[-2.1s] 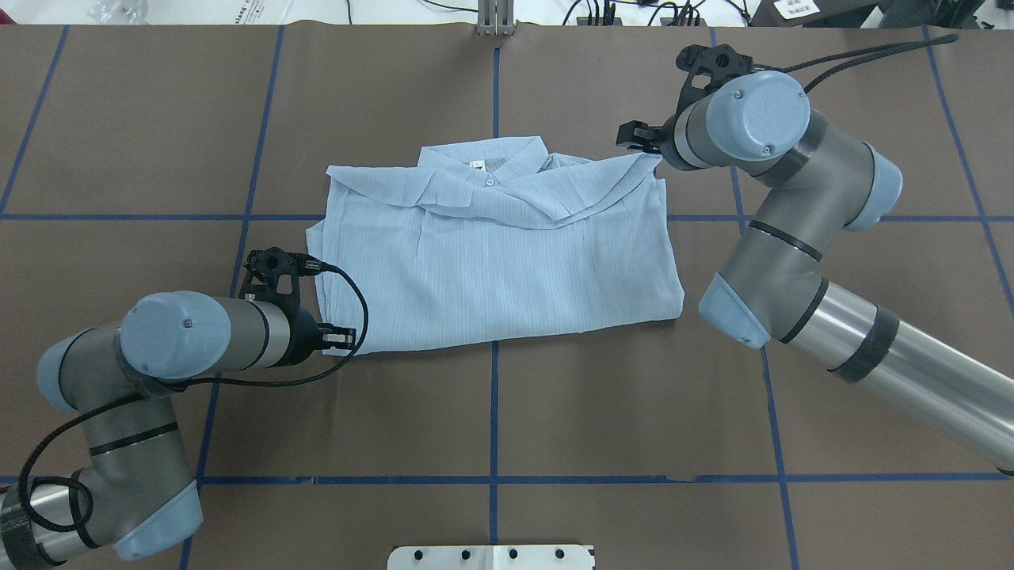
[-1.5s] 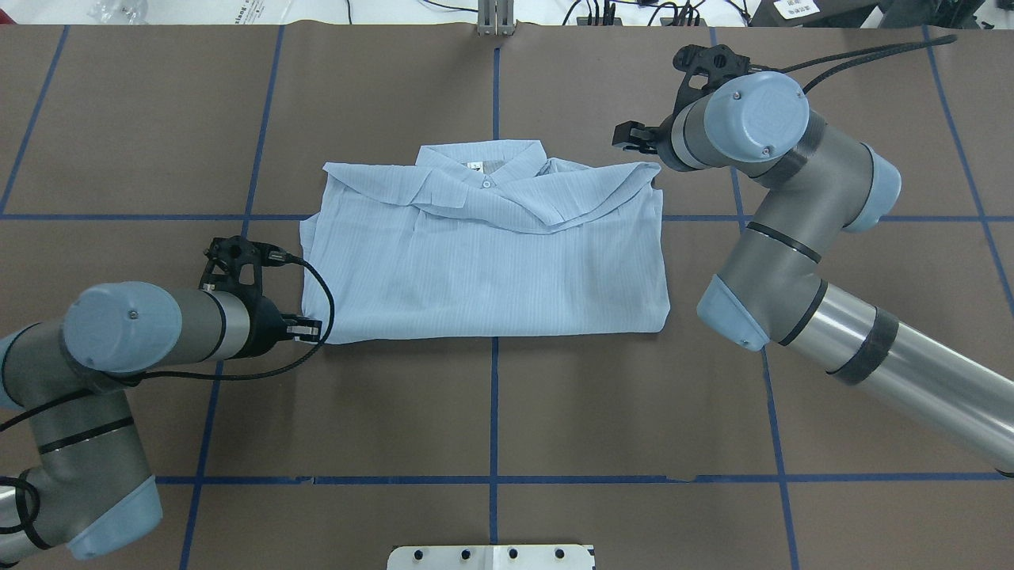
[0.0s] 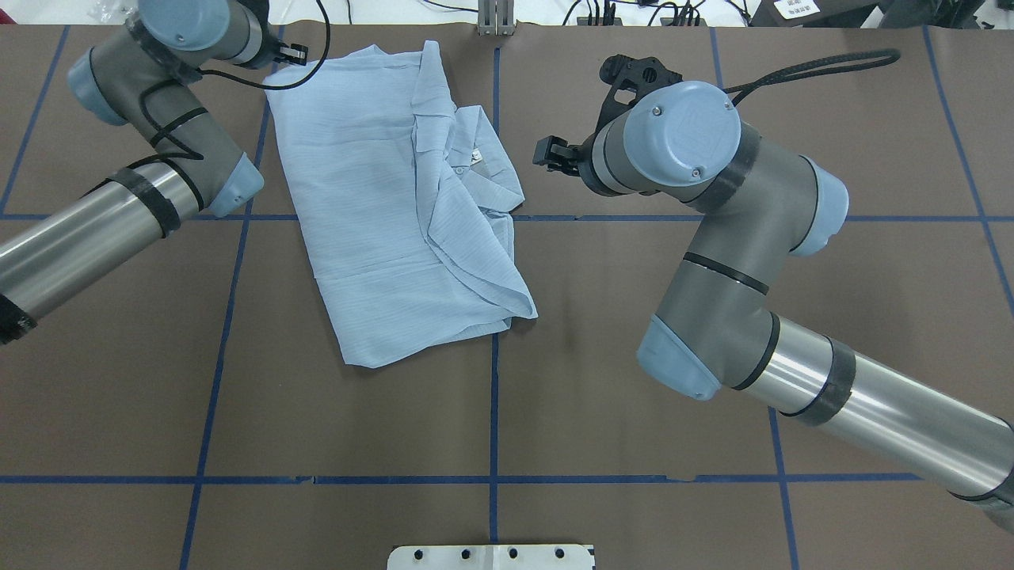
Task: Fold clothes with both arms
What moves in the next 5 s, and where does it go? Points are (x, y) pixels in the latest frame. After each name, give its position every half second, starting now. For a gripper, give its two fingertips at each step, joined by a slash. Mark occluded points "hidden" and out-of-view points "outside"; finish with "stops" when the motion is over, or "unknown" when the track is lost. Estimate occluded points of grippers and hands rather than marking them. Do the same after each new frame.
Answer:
robot's left gripper: (280, 56)/(287, 58) (219, 60)/(268, 79) (210, 71)/(262, 90) (216, 78)/(268, 94) (219, 82)/(271, 98) (225, 91)/(277, 105) stops
robot's right gripper: (555, 165)/(617, 182) (519, 184)/(578, 212) (488, 236)/(540, 269) (476, 269)/(518, 302) (478, 289)/(515, 319) (480, 296)/(516, 324) (483, 301)/(509, 321) (485, 302)/(515, 324) (487, 304)/(518, 327) (485, 308)/(516, 331) (496, 318)/(500, 322)

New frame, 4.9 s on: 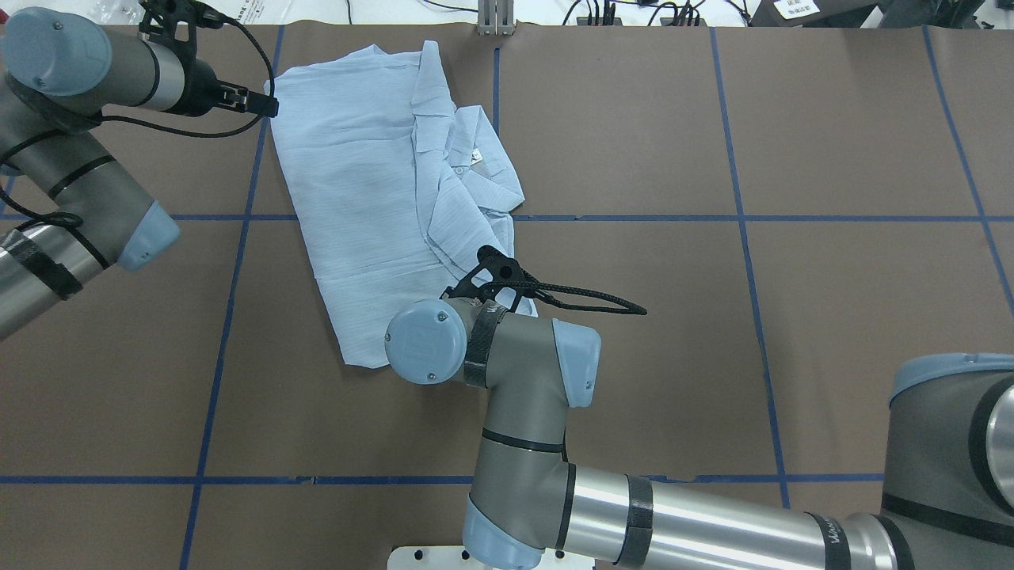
light blue shirt: (395, 206) (395, 206) (394, 206) (393, 203) (393, 203) (393, 203) (393, 203) (394, 200) (416, 215) (458, 282) (478, 353)
robot's left gripper: (226, 94)/(277, 109) (228, 93)/(280, 108) (258, 153)/(308, 160) (285, 278)/(335, 279) (322, 339)/(359, 336) (340, 359)/(372, 357) (357, 359)/(382, 358) (372, 358)/(373, 358) (393, 356)/(394, 356) (423, 408)/(423, 407) (433, 490)/(434, 490)
robot's right gripper: (490, 314)/(507, 327) (493, 314)/(493, 314) (485, 291)/(485, 291) (485, 282)/(485, 282) (485, 279)/(485, 279) (485, 279)/(485, 279) (485, 279)/(485, 279) (489, 281)/(490, 281) (536, 295)/(536, 295) (579, 384)/(579, 385) (603, 442)/(603, 442)

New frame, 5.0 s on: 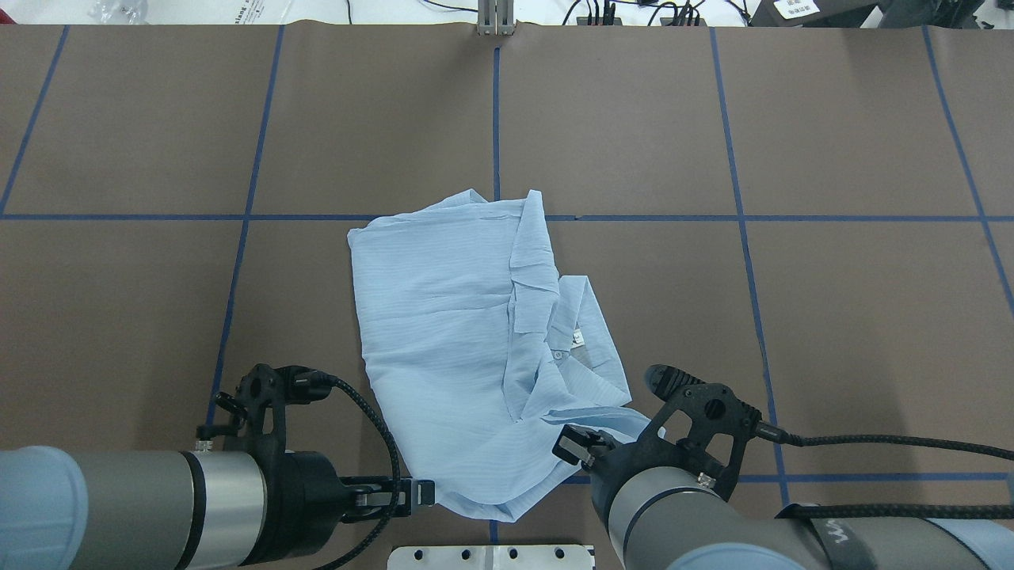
light blue shirt: (479, 356) (474, 331) (469, 311) (468, 295) (465, 283) (460, 269) stops
robot's left gripper: (432, 490)/(433, 490) (411, 431)/(411, 430) (397, 307)/(397, 306) (383, 224)/(384, 224) (367, 195)/(368, 195) (335, 173)/(363, 177) (283, 189)/(339, 202) (172, 197)/(232, 222) outside/(19, 189) outside outside
robot's right gripper: (602, 441)/(602, 441) (552, 358)/(553, 358) (532, 264)/(532, 264) (514, 204)/(514, 204) (516, 178)/(516, 178) (504, 161)/(531, 169) (516, 134)/(576, 150) (688, 102)/(757, 101) (960, 88)/outside outside outside

